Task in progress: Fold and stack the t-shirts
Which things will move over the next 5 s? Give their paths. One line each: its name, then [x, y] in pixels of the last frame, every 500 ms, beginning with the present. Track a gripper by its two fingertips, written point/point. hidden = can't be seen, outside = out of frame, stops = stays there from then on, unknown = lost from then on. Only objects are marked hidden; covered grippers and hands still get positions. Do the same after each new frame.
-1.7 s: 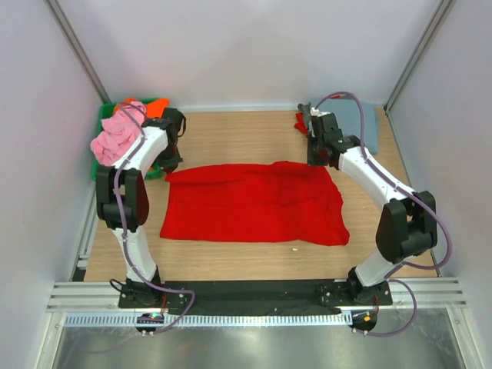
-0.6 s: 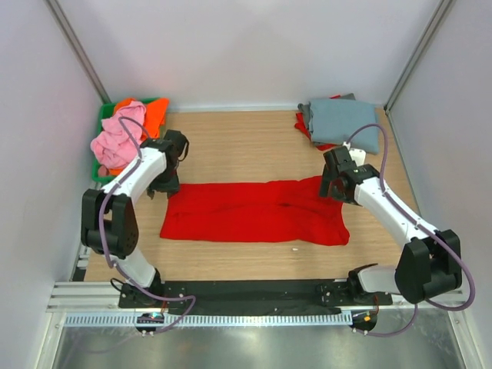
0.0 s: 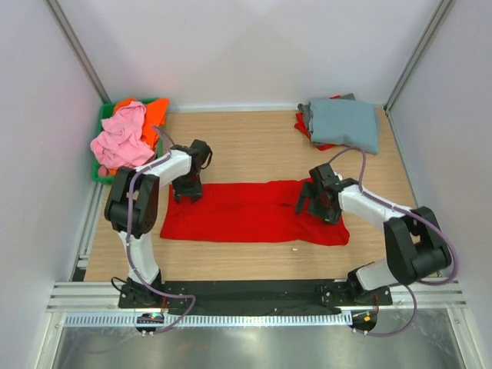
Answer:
red t-shirt: [256, 211] [246, 202] [255, 218] [255, 218] [255, 218] [250, 206] [246, 195] stops
robot's left gripper: [180, 204]/[192, 202] [198, 235]/[211, 233] [254, 268]/[274, 268] [224, 248]/[248, 247] [229, 168]/[247, 165] [223, 151]/[239, 148] [221, 130]/[243, 124] [210, 215]/[231, 214] [202, 263]/[217, 260] [211, 267]/[223, 263] [221, 267]/[221, 267]
robot's right gripper: [298, 213]/[323, 222] [268, 164]/[290, 169] [240, 149]/[260, 150] [253, 150]/[276, 151] [256, 167]/[278, 168] [259, 147]/[280, 150] [262, 131]/[284, 135] [273, 199]/[297, 200] [283, 251]/[300, 254] [273, 261]/[288, 264] [273, 271]/[275, 271]

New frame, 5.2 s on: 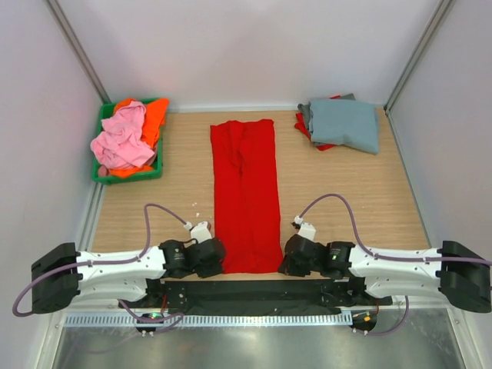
red t-shirt: [246, 197] [244, 198] [243, 179] [244, 176] [244, 173] [244, 170] [244, 170] [244, 170] [244, 170] [244, 174] [246, 184]
robot's left gripper: [222, 269]/[222, 269] [224, 264]/[224, 264] [212, 228]/[212, 228] [218, 198]/[218, 198] [218, 181]/[218, 181] [201, 162]/[220, 158] [193, 188]/[213, 182] [202, 220]/[220, 212] [209, 217]/[220, 212] [217, 213]/[217, 213] [219, 226]/[219, 226]
robot's right gripper: [280, 270]/[280, 270] [276, 261]/[277, 261] [270, 218]/[271, 218] [276, 193]/[276, 193] [274, 178]/[275, 178] [262, 159]/[282, 162] [272, 188]/[293, 192] [270, 207]/[285, 211] [272, 209]/[280, 211] [274, 212]/[275, 212] [283, 219]/[284, 219]

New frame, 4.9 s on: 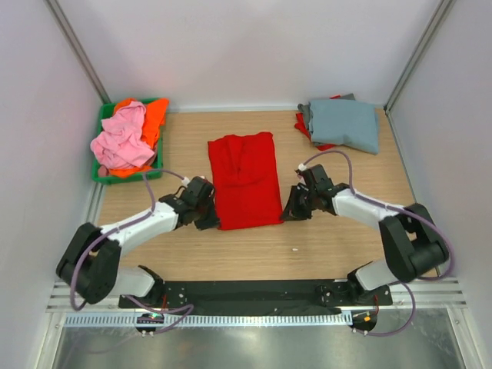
red t-shirt: [245, 181] [248, 193] [250, 195] [250, 192] [250, 188] [251, 184] [250, 180] stops
robot's left gripper: [219, 224]/[219, 224] [210, 231]/[210, 231] [215, 205]/[215, 205] [215, 185]/[215, 185] [215, 168]/[215, 168] [218, 163]/[218, 163] [215, 159]/[220, 157] [194, 135]/[215, 127] [239, 187]/[246, 185] [246, 190]/[251, 189] [245, 189]/[249, 188]
robot's right gripper: [281, 219]/[282, 219] [286, 233]/[286, 233] [290, 204]/[290, 204] [288, 184]/[289, 184] [284, 167]/[285, 167] [283, 165]/[283, 166] [277, 159]/[286, 162] [287, 127]/[305, 133] [256, 182]/[256, 182] [255, 192]/[255, 192] [256, 194]/[256, 194]

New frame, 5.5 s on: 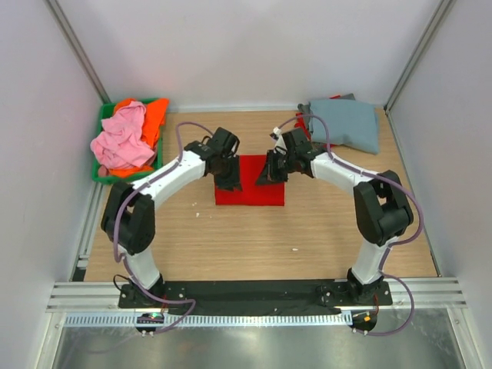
red t-shirt: [250, 180] [250, 180] [250, 180] [250, 180] [248, 181] [250, 175] [264, 155] [292, 138] [310, 116] [322, 115] [333, 114]
robot's left gripper: [235, 190]/[241, 189] [228, 207]/[234, 206] [191, 187]/[212, 185] [162, 212]/[186, 209] [142, 213]/[172, 206] [136, 214]/[165, 206] stops
robot's right gripper: [257, 184]/[257, 184] [269, 205]/[272, 205] [287, 158]/[309, 162] [287, 167]/[304, 176] [269, 162]/[281, 169] [270, 175]/[270, 175] [280, 133]/[280, 133] [301, 111]/[301, 111] [316, 92]/[317, 92] [336, 77]/[336, 77] [351, 94]/[351, 94]

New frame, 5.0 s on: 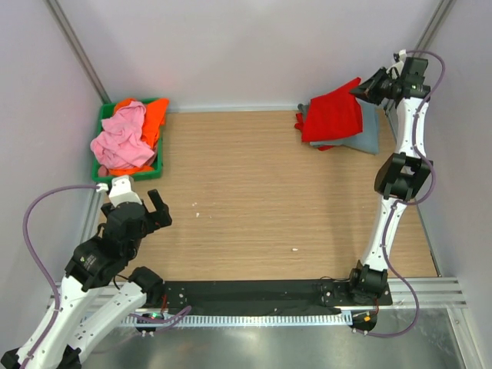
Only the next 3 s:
red t-shirt: [333, 114] [342, 118] [343, 123] stops
robot's right gripper: [351, 93]/[351, 93] [372, 104]/[372, 104] [369, 114]/[376, 124] [393, 123]/[404, 138] [309, 143]/[327, 149] [263, 225]/[284, 221] [261, 233]/[282, 228]

